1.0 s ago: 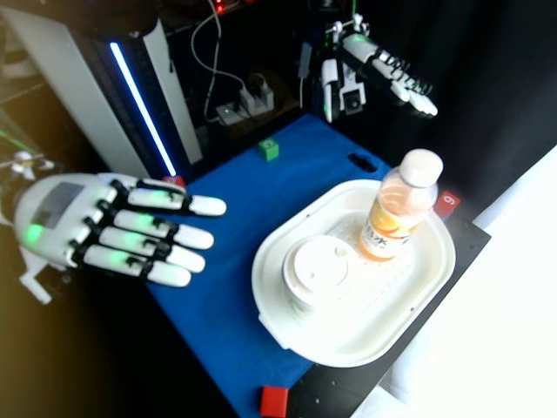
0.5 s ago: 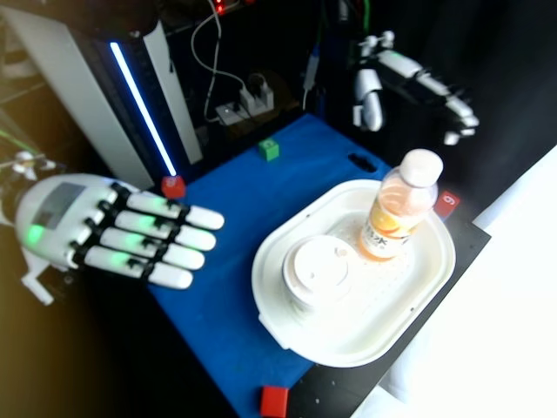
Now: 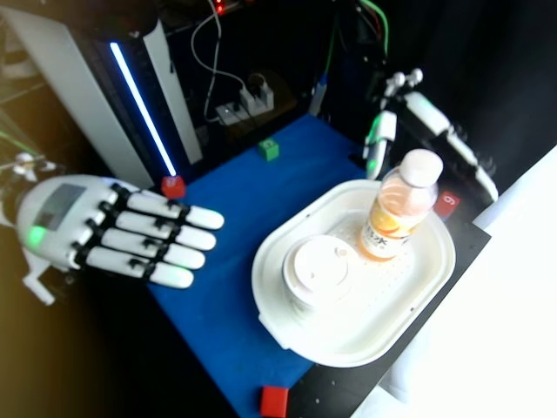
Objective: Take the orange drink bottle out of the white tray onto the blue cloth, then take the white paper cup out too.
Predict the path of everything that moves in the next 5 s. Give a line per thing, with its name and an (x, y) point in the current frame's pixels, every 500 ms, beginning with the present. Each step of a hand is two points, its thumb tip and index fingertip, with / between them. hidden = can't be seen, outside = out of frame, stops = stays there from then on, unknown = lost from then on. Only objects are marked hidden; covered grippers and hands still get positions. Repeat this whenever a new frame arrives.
orange drink bottle: (398, 209) (390, 207) (371, 183) (333, 162) (299, 149) (294, 146) stops
white paper cup: (318, 274) (318, 274) (318, 274) (318, 274) (318, 274) (318, 274) (318, 274) (318, 274) (309, 259) (293, 233) (237, 184)
left robot hand: (167, 207)/(219, 220) (171, 206)/(223, 219) (174, 204)/(225, 221) (178, 206)/(226, 224) (181, 207)/(224, 226) (188, 204)/(225, 221) (231, 185)/(303, 187) (288, 224)/(364, 228) (298, 224)/(371, 229) (274, 199)/(341, 206) (222, 144)/(277, 135)
right robot hand: (372, 176)/(495, 197) (352, 210)/(438, 218) (333, 187)/(415, 208) (305, 163)/(366, 193) (282, 139)/(339, 185) (296, 98)/(386, 153) (327, 108)/(426, 104) (330, 99)/(433, 95) (333, 95)/(436, 90) stops

